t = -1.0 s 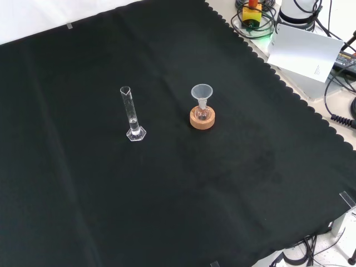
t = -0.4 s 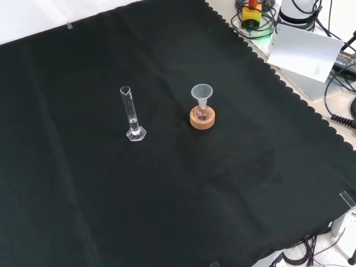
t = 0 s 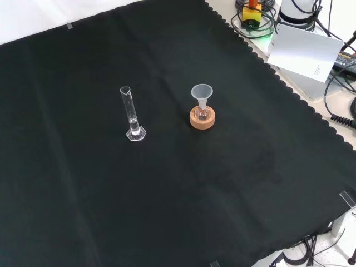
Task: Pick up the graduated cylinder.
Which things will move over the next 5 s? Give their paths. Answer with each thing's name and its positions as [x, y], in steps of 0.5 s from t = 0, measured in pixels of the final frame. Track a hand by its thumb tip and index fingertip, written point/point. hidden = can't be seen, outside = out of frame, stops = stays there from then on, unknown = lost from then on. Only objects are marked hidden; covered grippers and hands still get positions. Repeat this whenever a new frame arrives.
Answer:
white and black robot hand: outside outside [160, 9]/[127, 1] [152, 47]/[116, 42] [151, 68]/[114, 64] [151, 85]/[115, 83] [149, 92]/[115, 91] [148, 100]/[114, 100] [148, 105]/[114, 107] [148, 107]/[114, 110] [148, 111]/[117, 114]

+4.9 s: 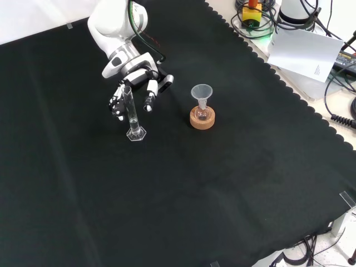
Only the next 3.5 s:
white and black robot hand: [149, 110]/[117, 113] [147, 112]/[116, 115] [145, 114]/[115, 116] [142, 117]/[116, 120] [139, 118]/[120, 121] [139, 117]/[121, 120] [139, 115]/[121, 117] [139, 114]/[126, 115]

